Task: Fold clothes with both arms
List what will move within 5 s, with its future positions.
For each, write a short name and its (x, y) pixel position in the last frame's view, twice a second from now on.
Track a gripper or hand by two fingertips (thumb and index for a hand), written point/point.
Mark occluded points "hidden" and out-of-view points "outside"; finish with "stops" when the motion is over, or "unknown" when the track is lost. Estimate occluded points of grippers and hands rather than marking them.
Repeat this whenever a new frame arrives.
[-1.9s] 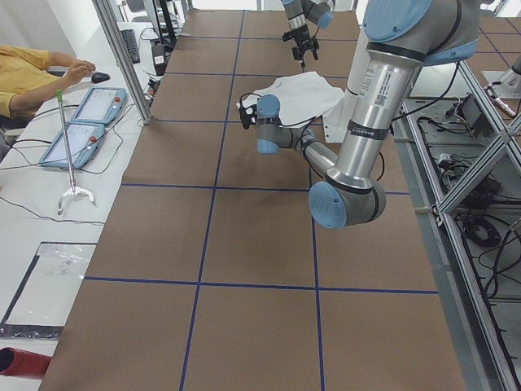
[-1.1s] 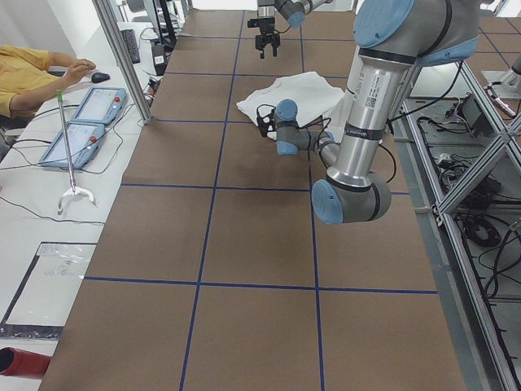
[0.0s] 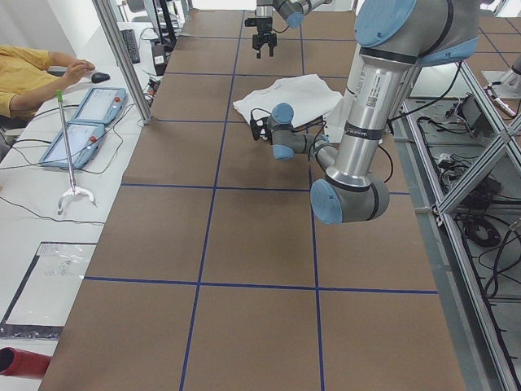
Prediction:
white shirt: (288, 103) (272, 111) (256, 117) (243, 121) stops
robot's left gripper: (263, 136)/(263, 136) (219, 136)/(219, 135) (191, 130)/(191, 130) (191, 137)/(190, 127) (193, 138)/(192, 127) stops
robot's right gripper: (260, 59)/(271, 58) (259, 64)/(270, 62) (262, 76)/(272, 74) (273, 94)/(284, 91) (279, 106)/(291, 103) (281, 108)/(293, 104) (283, 106)/(294, 103) (286, 107)/(297, 103) (287, 108)/(298, 104) stops

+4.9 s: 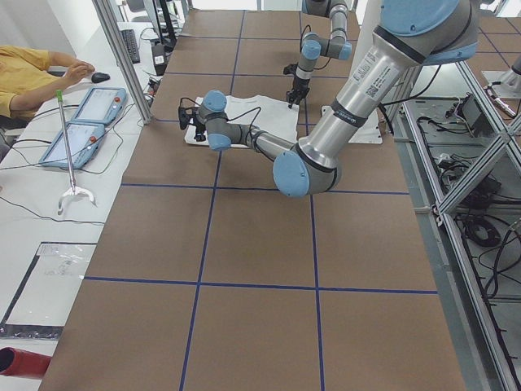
white shirt: (243, 121) (243, 121) (244, 121) (245, 121) (246, 120) (247, 120) (247, 119) (248, 119) (259, 118) (262, 119) (252, 120)
robot's left gripper: (196, 138)/(195, 126) (197, 137)/(196, 124) (228, 129)/(226, 117) (280, 140)/(276, 129) (298, 150)/(294, 140) (300, 145)/(296, 136) (302, 143)/(301, 141) (304, 135)/(304, 134) (319, 120)/(319, 120) (310, 104)/(310, 103) (264, 109)/(264, 108)
robot's right gripper: (290, 108)/(296, 106) (292, 106)/(293, 106) (293, 103)/(294, 103) (294, 101)/(295, 100) (295, 100)/(296, 99) (294, 99)/(295, 98) (294, 98)/(295, 98) (295, 97)/(296, 97) (302, 88)/(303, 88) (293, 76)/(294, 76) (253, 75)/(254, 75)

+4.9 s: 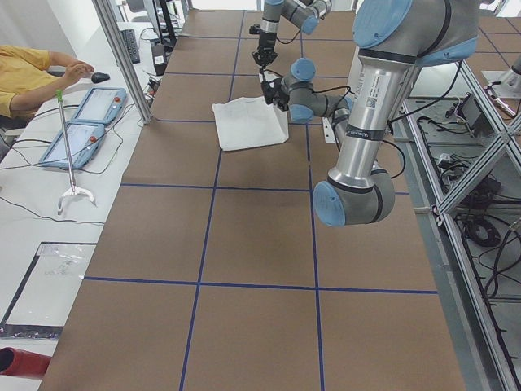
white shirt: (254, 120) (245, 121) (239, 122) stops
robot's left gripper: (275, 104)/(275, 103) (244, 121)/(244, 120) (212, 137)/(212, 136) (202, 151)/(201, 139) (196, 168)/(199, 155) (176, 201)/(185, 188) (160, 234)/(174, 219) (167, 249)/(185, 226) (176, 259)/(191, 233) (172, 253)/(186, 228) (166, 247)/(181, 221)
robot's right gripper: (262, 74)/(263, 74) (234, 85)/(235, 85) (211, 95)/(215, 95) (194, 80)/(206, 76) (199, 57)/(209, 52) (214, 25)/(218, 20) (225, 8)/(226, 1) (234, 5)/outside (237, 6)/outside (238, 13)/(237, 7) (239, 17)/(238, 10)

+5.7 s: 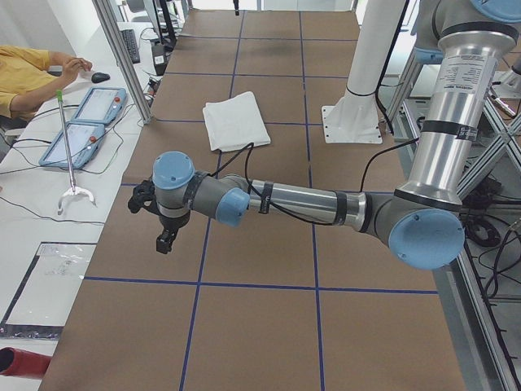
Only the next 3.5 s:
hand on the left: (77, 61)/(85, 64) (71, 66)/(77, 71) (62, 70)/(68, 76) (51, 71)/(58, 78) (48, 75)/(54, 83) (50, 81)/(54, 91) (52, 86)/(54, 99) (49, 88)/(53, 101)
hand on the right: (85, 64)/(90, 68) (79, 65)/(85, 68) (72, 64)/(78, 67) (62, 56)/(68, 63) (62, 56)/(66, 63) (68, 60)/(68, 66) (73, 64)/(71, 69) (75, 67)/(72, 73)
robot's left gripper: (168, 250)/(183, 224) (173, 254)/(187, 228) (187, 259)/(200, 233) (186, 256)/(200, 230) (186, 253)/(200, 227) (186, 252)/(200, 226) stops
robot's right gripper: (238, 16)/(237, 9) (244, 15)/(244, 8) stops

